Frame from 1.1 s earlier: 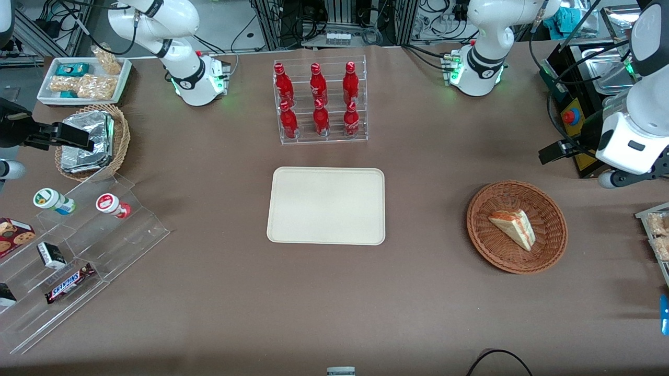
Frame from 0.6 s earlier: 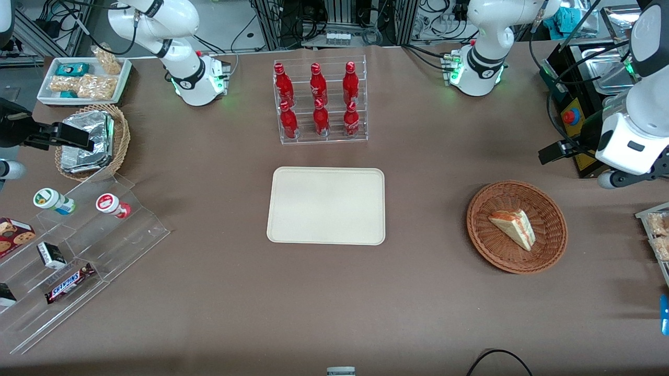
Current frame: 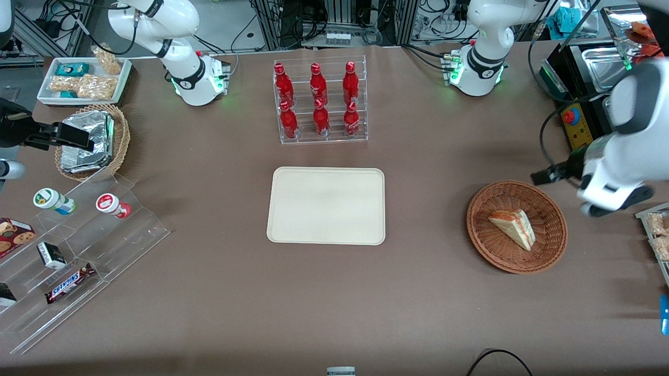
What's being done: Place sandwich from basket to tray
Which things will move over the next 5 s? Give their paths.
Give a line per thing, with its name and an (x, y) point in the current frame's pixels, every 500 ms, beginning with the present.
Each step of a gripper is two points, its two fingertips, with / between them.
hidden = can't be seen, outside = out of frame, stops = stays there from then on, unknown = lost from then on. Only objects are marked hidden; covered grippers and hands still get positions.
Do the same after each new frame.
triangular sandwich: (514, 228) (514, 228) (514, 228) (514, 228) (514, 228) (505, 219) (454, 195) (397, 192) (343, 192) (338, 193) (332, 193)
gripper: (534, 177)/(568, 164) (505, 207)/(530, 193) (504, 217)/(526, 202) (501, 224)/(521, 209) (506, 221)/(514, 215) (502, 212)/(507, 209) (451, 177)/(457, 176) (372, 165)/(378, 165) (337, 171)/(346, 171) (326, 175)/(334, 175) (317, 178)/(342, 177)

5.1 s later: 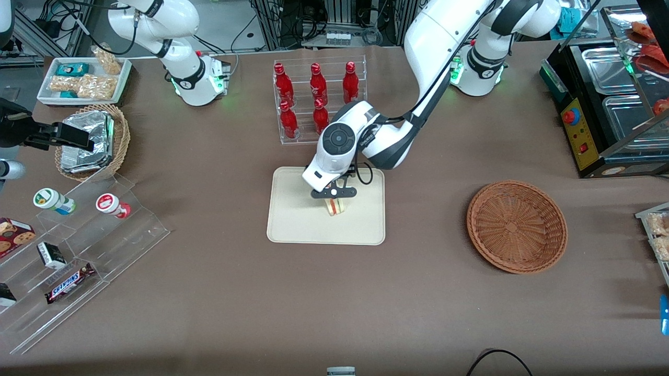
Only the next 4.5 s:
gripper: (315, 178)/(342, 177) (350, 183)/(381, 176) (456, 173)/(491, 164) (538, 144)/(578, 134) (558, 150)/(597, 140) (569, 143)/(608, 132) (570, 139)/(610, 129) (562, 139)/(601, 129) (552, 145)/(590, 134) (550, 145)/(587, 134)

